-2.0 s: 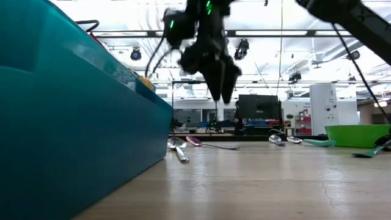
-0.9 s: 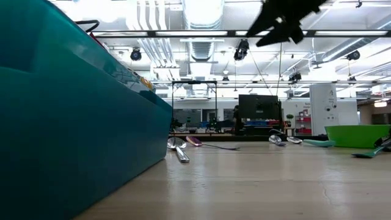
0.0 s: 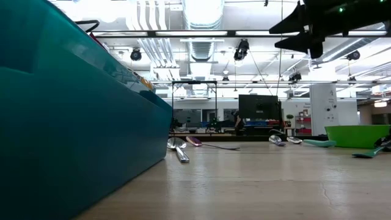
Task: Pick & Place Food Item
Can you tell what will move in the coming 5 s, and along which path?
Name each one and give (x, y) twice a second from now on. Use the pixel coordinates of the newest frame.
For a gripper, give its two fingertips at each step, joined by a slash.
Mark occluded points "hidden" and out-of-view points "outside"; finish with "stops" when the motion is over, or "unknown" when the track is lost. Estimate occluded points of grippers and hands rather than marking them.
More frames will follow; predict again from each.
robot's left gripper: (90, 115)/(91, 115) (90, 115)/(91, 115) (90, 115)/(91, 115) (92, 113)/(93, 113) (111, 69)/(114, 61) (116, 47)/(118, 38) (151, 57)/(155, 53) (197, 76)/(196, 73) (212, 111)/(212, 110) (213, 134)/(213, 135) (210, 143)/(209, 145)

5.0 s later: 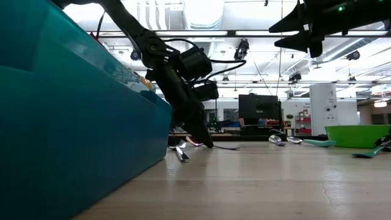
iridescent purple spoon: (208, 144) (209, 145) (211, 145) (211, 133) (203, 96) hidden hidden hidden hidden hidden hidden
robot's left gripper: (210, 143)/(209, 145) (208, 144)/(208, 145) (208, 144)/(208, 144) (212, 129)/(212, 129) (206, 89)/(206, 89) (158, 82)/(158, 82) (117, 97)/(117, 97) (94, 125)/(94, 125) (90, 136)/(90, 136) (94, 132)/(95, 130) (117, 90)/(123, 83)

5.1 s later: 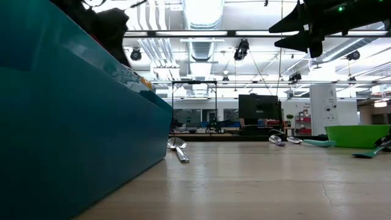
large silver spoon: (178, 149) (178, 149) (178, 149) (178, 149) (178, 149) (178, 149) (178, 149) (190, 149) (198, 149) (201, 149) (202, 137)
robot's left gripper: (123, 80)/(131, 71) (135, 71)/(149, 62) (169, 74)/(190, 67) (175, 106)/(200, 101) (171, 127)/(198, 125) (172, 144)/(199, 146) (173, 146)/(198, 148) (189, 147)/(207, 148) (196, 147)/(207, 147) (198, 147)/(199, 147) (198, 143)/(198, 143)

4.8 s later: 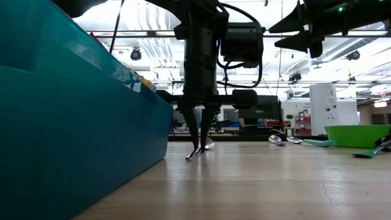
large silver spoon: (200, 149) (205, 118) (172, 71) (138, 66) hidden hidden hidden hidden hidden hidden hidden
robot's left gripper: (197, 147)/(198, 147) (203, 115)/(203, 114) (172, 65)/(172, 65) (136, 58)/(137, 58) (106, 101)/(106, 101) (96, 130)/(97, 130) (94, 132)/(104, 130) (103, 118)/(115, 114) (173, 57)/(180, 50) (192, 13)/(194, 3) (134, 19)/(130, 9)

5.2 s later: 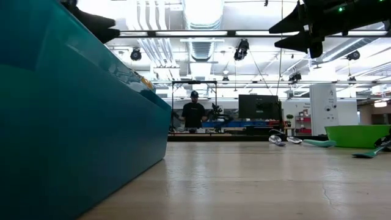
robot's left gripper: (118, 28)/(113, 19) (104, 30)/(97, 21) (105, 60)/(98, 55) (103, 72)/(96, 67) stops
robot's right gripper: (269, 31)/(274, 44) (269, 31)/(274, 44) (269, 31)/(274, 44) (269, 31)/(274, 44) (269, 31)/(274, 43) (268, 38)/(277, 53) (270, 76)/(287, 82) (260, 112)/(278, 115) (263, 135)/(282, 137) (262, 145)/(282, 146) (270, 146)/(279, 146)

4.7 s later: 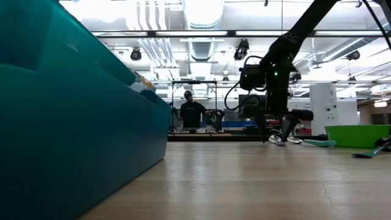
lavender-handled spoon: (277, 141) (276, 141) (275, 141) (265, 131) (244, 110) (214, 86) (212, 117) (219, 145) stops
robot's right gripper: (264, 145)/(282, 146) (271, 146)/(276, 146) (272, 146)/(272, 146) (260, 134)/(260, 134) (238, 109)/(238, 109) (205, 82)/(206, 82) (184, 63)/(184, 64) (180, 70)/(180, 71) (192, 88)/(192, 89) (210, 103)/(211, 104) (211, 111)/(226, 119)

